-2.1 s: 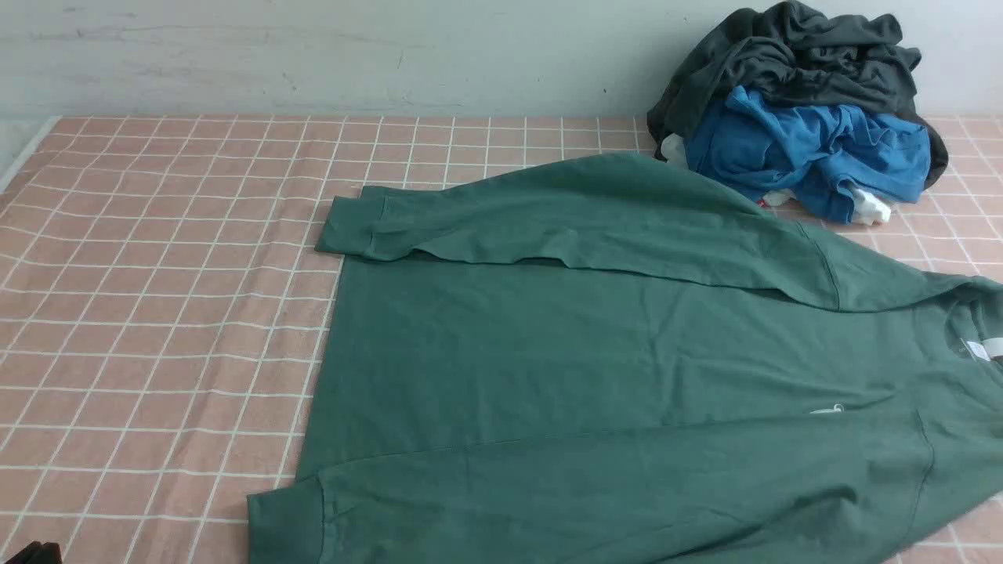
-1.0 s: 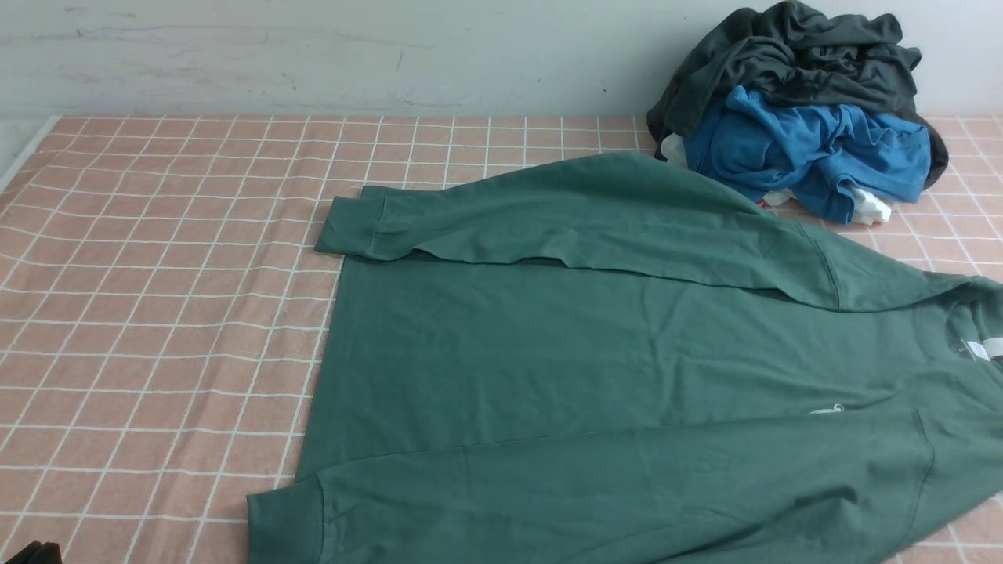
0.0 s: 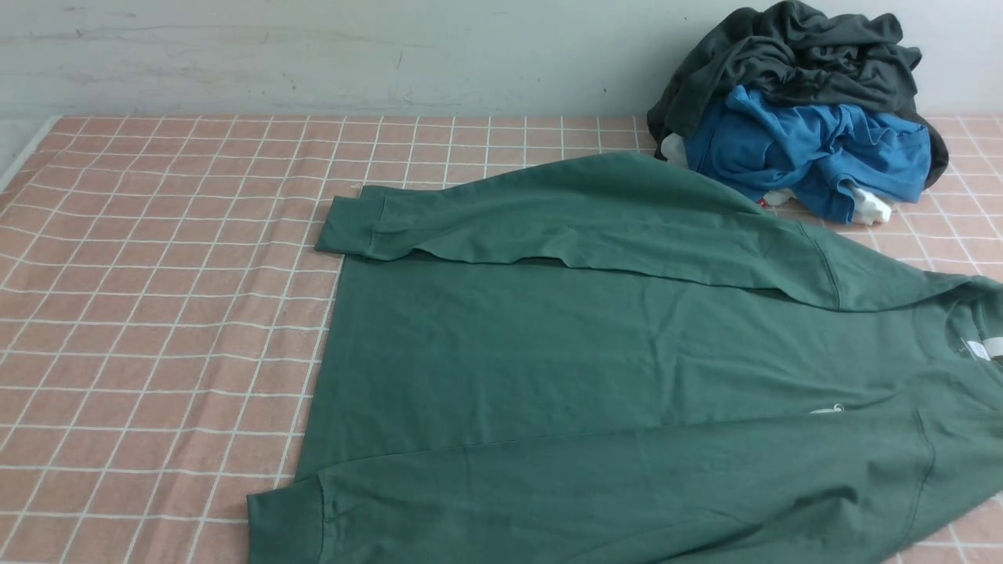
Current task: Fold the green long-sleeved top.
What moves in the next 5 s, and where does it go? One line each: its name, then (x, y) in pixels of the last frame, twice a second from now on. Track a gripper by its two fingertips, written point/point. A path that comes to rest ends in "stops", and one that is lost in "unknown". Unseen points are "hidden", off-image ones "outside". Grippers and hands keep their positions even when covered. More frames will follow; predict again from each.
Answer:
robot's left gripper: outside outside (89, 509)/(89, 509) (218, 507)/(258, 515) (266, 498)/(269, 498) (251, 486)/(255, 487) (257, 526)/(277, 530) (290, 378)/(291, 379) (279, 322)/(280, 322) (310, 212)/(344, 217) (328, 242)/(344, 243)
robot's right gripper: outside outside outside outside outside outside (763, 560)/(763, 560) (764, 561)/(764, 561) (765, 560)/(765, 560) (758, 556)/(758, 556) (755, 556)/(755, 556)

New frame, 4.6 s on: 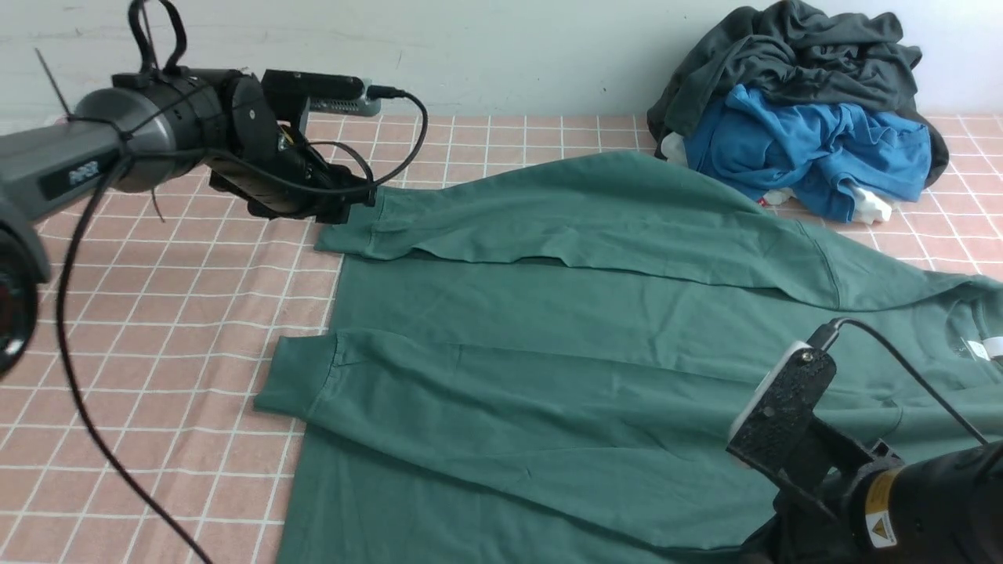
robot's left gripper: (313, 210)/(348, 214) (333, 241)/(337, 241) (276, 242)/(278, 242) (256, 362)/(273, 367) (298, 450)/(324, 495) outside outside (331, 559)/outside outside outside (268, 555)/(268, 557)
robot's right gripper: (756, 556)/(756, 556) (755, 556)/(755, 556) (755, 556)/(755, 556) (758, 560)/(758, 560) outside outside (757, 557)/(757, 557) (702, 389)/(702, 389) (666, 375)/(666, 375) (668, 398)/(668, 398) (777, 533)/(779, 513)

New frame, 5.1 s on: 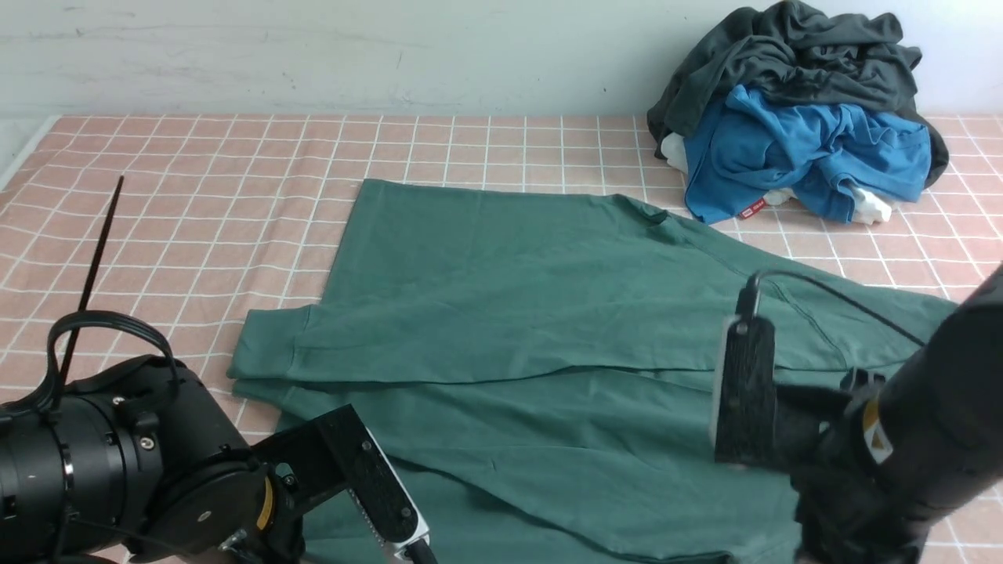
green long-sleeved top: (627, 396) (622, 401) (617, 365) (611, 329) (624, 298) (632, 280) stops
robot's left gripper: (268, 556)/(269, 558) outside (264, 562)/outside (283, 292)/(284, 293) (359, 145)/(361, 146) (334, 111)/(366, 123) (268, 58)/(268, 58) (16, 334)/(16, 334) (71, 399)/(71, 400) (60, 392)/(60, 393) outside
robot's right gripper: (809, 559)/(811, 521) (840, 558)/(840, 509) (864, 515)/(864, 511) (907, 399)/(909, 396) (832, 209)/(835, 206) (755, 238)/(776, 225) (681, 225)/(681, 225) (741, 149)/(773, 147) (615, 246)/(615, 246) (740, 63)/(759, 57) (998, 317)/outside

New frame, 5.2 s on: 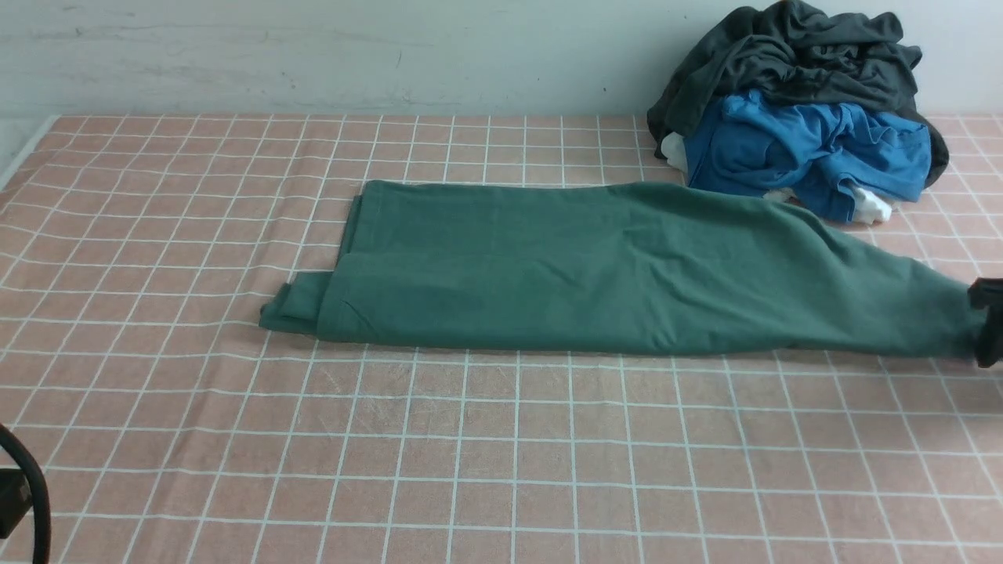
green long-sleeved top: (632, 274) (632, 274) (632, 273) (642, 269) (617, 263) (545, 269) (530, 277) stops
robot's right gripper: (987, 365)/outside (952, 331)/(1001, 344) (951, 301)/(1000, 316) (980, 305)/(988, 306) (867, 64)/(875, 62) (440, 202)/(449, 198) (415, 156)/(439, 142) (398, 289)/(398, 289) outside outside outside

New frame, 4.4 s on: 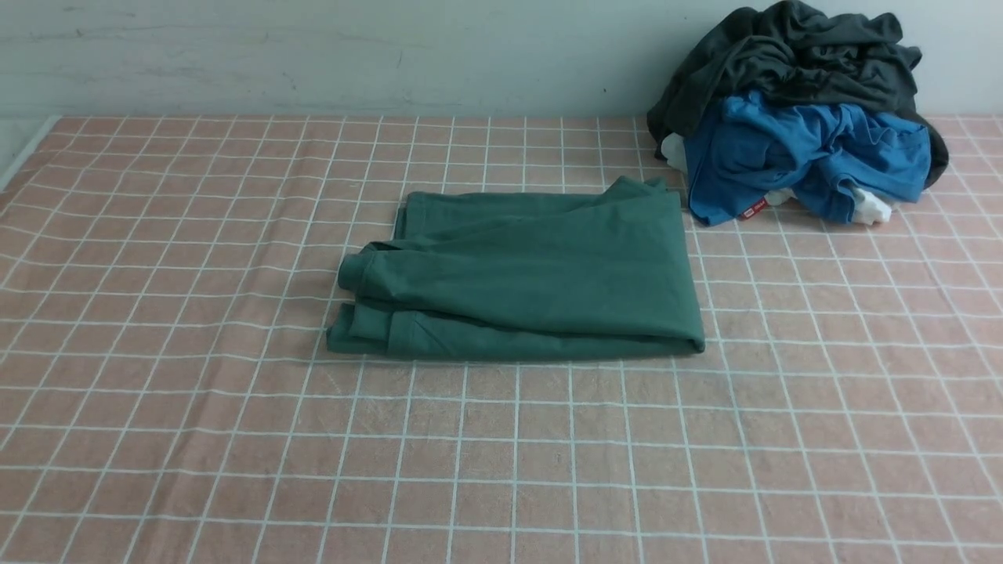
robot's left gripper: outside outside outside outside outside outside outside outside (28, 560)/(29, 560) stops
robot's right gripper: outside outside outside (992, 542)/(993, 541) outside outside stops

